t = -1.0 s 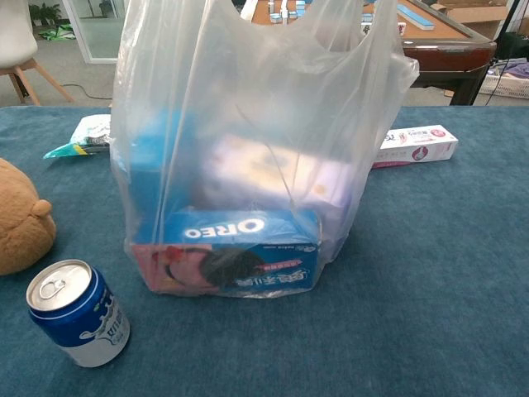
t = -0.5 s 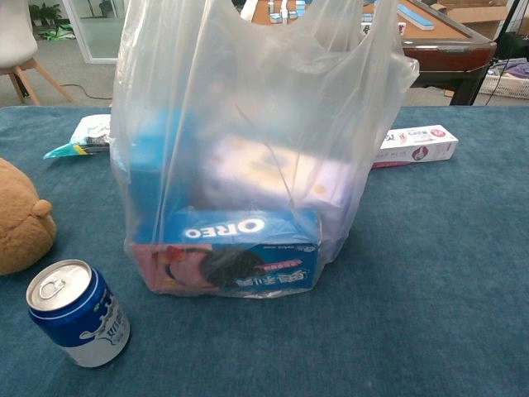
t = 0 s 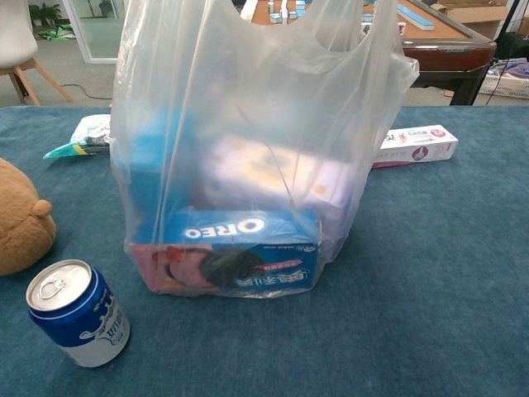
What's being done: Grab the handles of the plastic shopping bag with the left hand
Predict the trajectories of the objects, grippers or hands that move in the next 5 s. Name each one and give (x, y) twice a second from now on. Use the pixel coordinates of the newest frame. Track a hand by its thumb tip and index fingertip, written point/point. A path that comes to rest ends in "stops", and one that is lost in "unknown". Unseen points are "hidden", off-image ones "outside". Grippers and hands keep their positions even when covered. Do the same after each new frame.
translucent plastic shopping bag with groceries: (252, 145) (252, 145) (252, 145) (252, 145) (254, 147) (258, 150) (261, 153) (265, 154) (269, 152) (278, 151) (284, 150)
black five-fingered robot hand: outside outside outside outside outside (244, 0)/(298, 7) (292, 0)/(349, 11) (331, 0)/(385, 7) (354, 0)/(395, 3) (374, 0)/(408, 5) (398, 0)/(446, 6)

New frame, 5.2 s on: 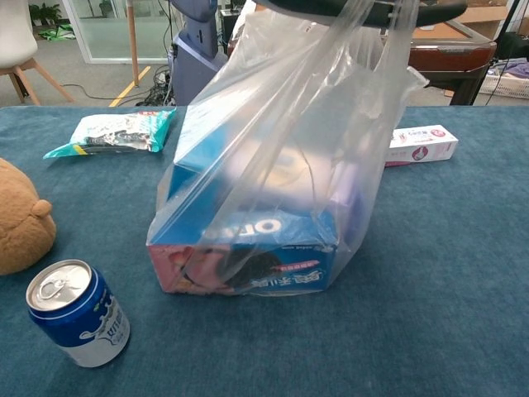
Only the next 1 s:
translucent plastic shopping bag with groceries: (285, 149) (272, 148) (261, 144)
black five-fingered robot hand: (409, 0)/(465, 5) (341, 0)/(377, 0) outside

